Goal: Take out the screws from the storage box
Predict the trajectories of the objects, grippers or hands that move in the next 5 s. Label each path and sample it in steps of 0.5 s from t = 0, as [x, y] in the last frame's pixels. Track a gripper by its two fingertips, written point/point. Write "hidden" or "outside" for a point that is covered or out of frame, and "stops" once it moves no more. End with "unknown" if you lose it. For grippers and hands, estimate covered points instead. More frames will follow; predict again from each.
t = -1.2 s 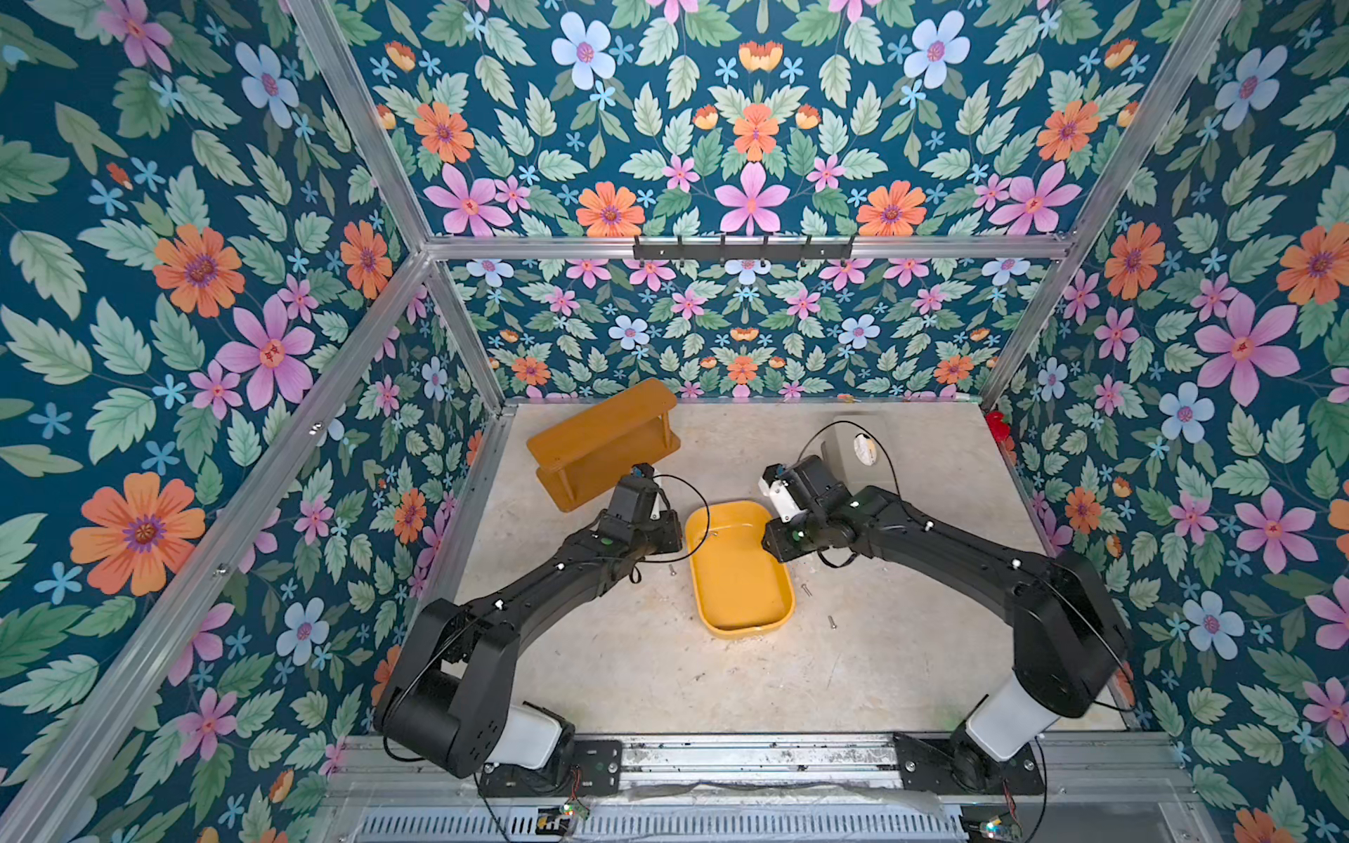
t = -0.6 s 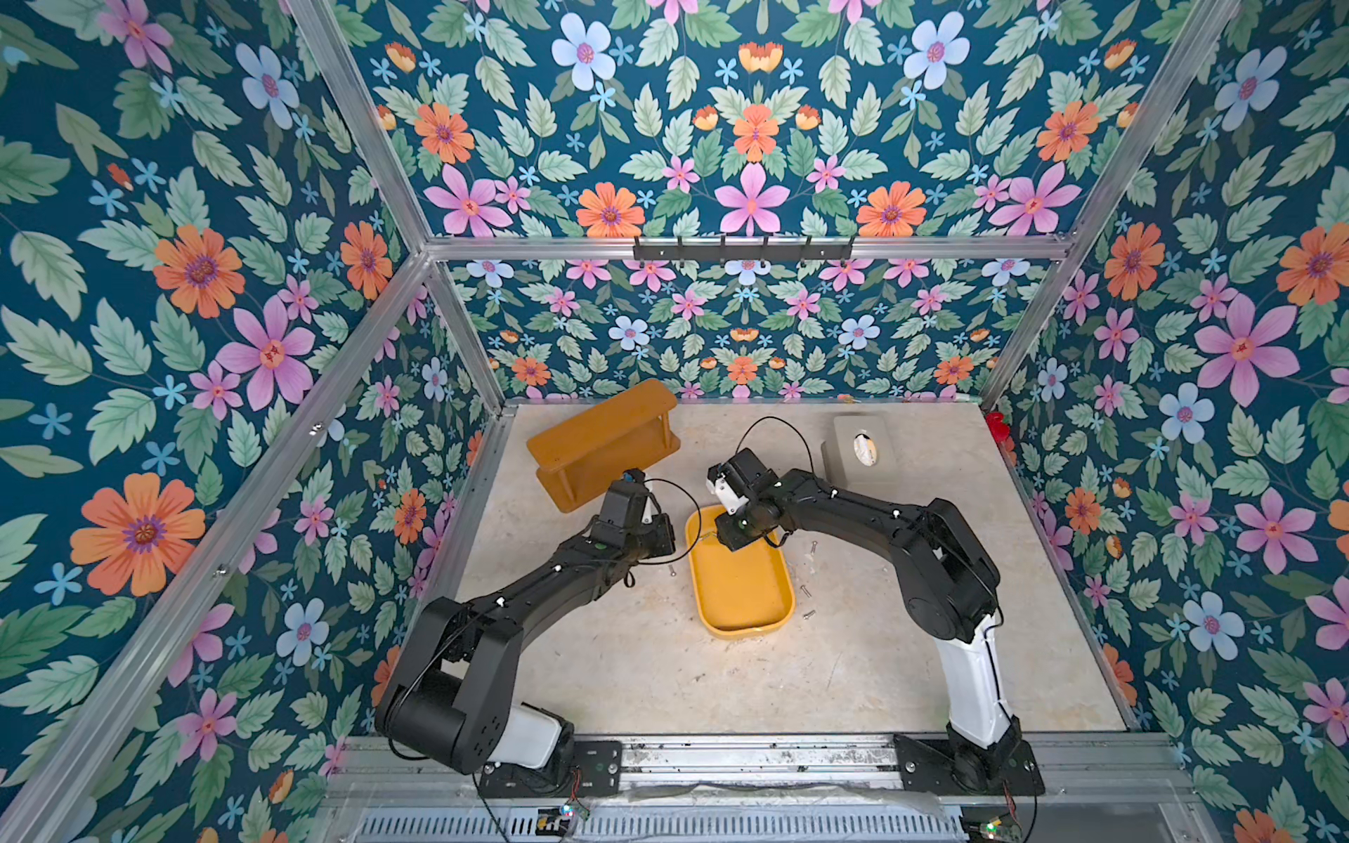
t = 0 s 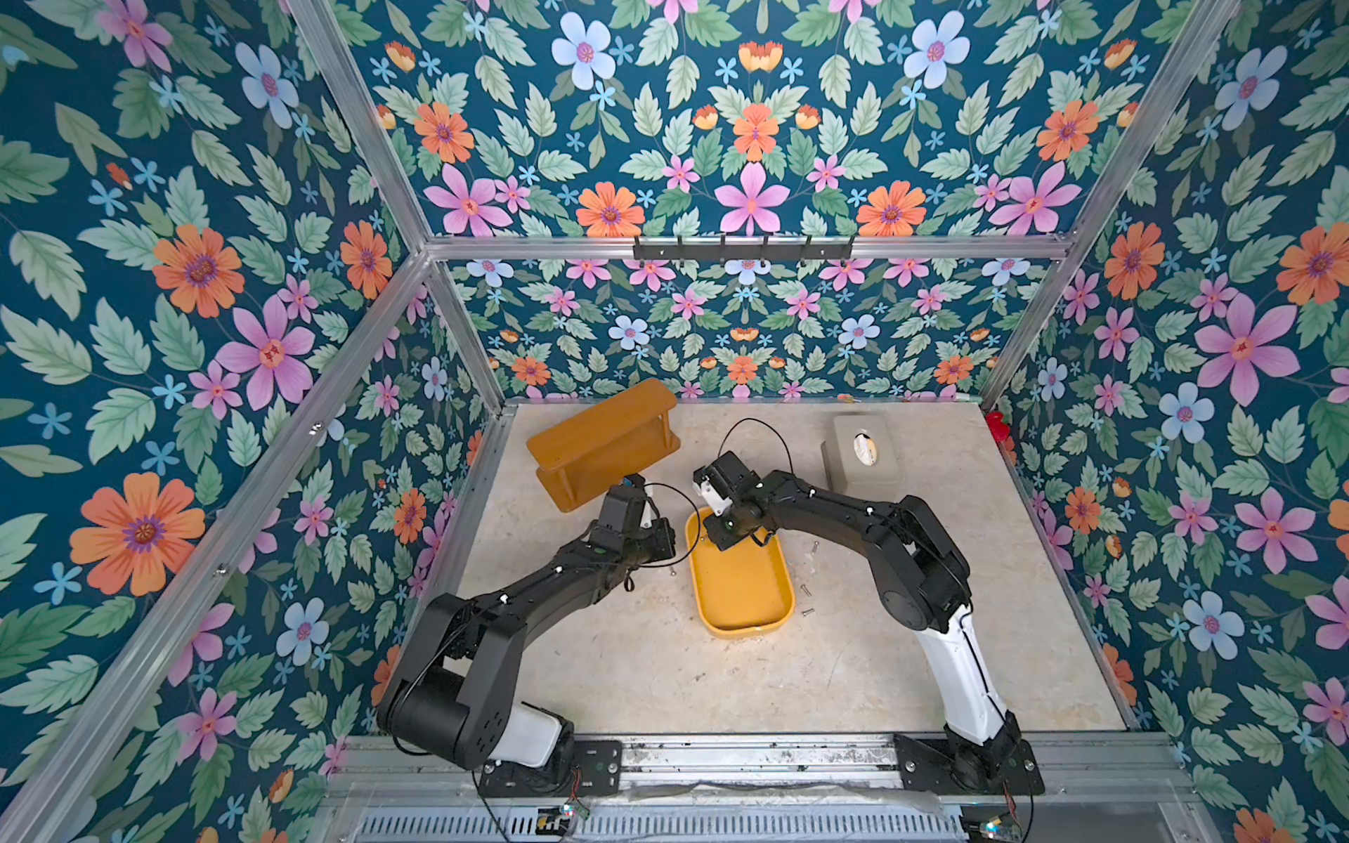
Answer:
right gripper: [708, 535]/[717, 546] [706, 535]/[715, 544] [706, 535]/[715, 544] [711, 541]/[719, 550] [731, 550]/[739, 559] [763, 561]/[770, 571] [795, 571]/[801, 583] [779, 564]/[787, 575] [729, 544]/[738, 554] [703, 539]/[710, 548] [699, 541]/[707, 550]

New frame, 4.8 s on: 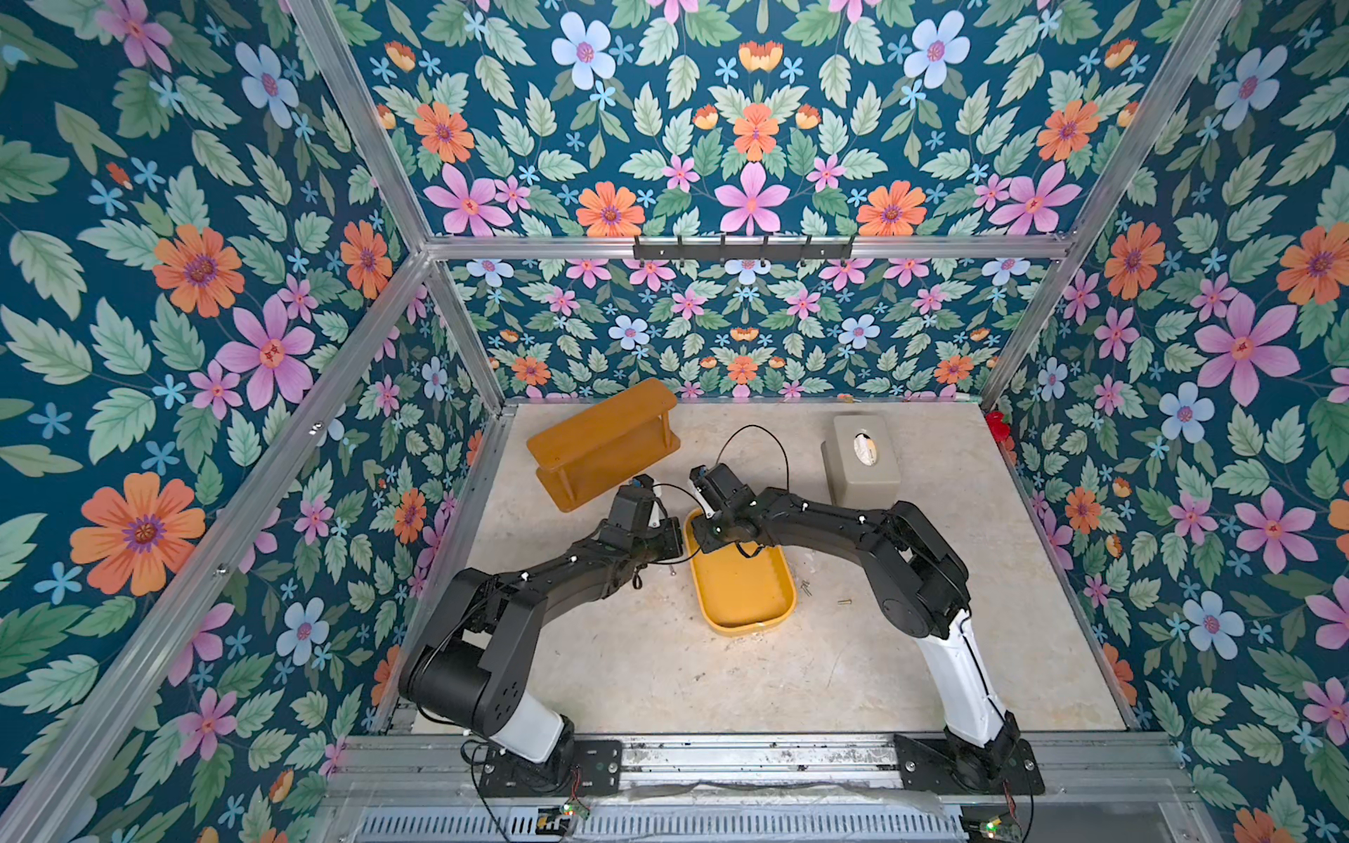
right gripper: [698, 542]/[704, 550] [702, 540]/[710, 550] [712, 540]/[719, 550] [713, 538]/[721, 547] [714, 536]/[723, 544] [715, 535]/[723, 544] [715, 535]/[723, 544] [743, 532]/[752, 544] [772, 547]/[781, 560] [799, 567]/[808, 580] [846, 555]/[851, 568]

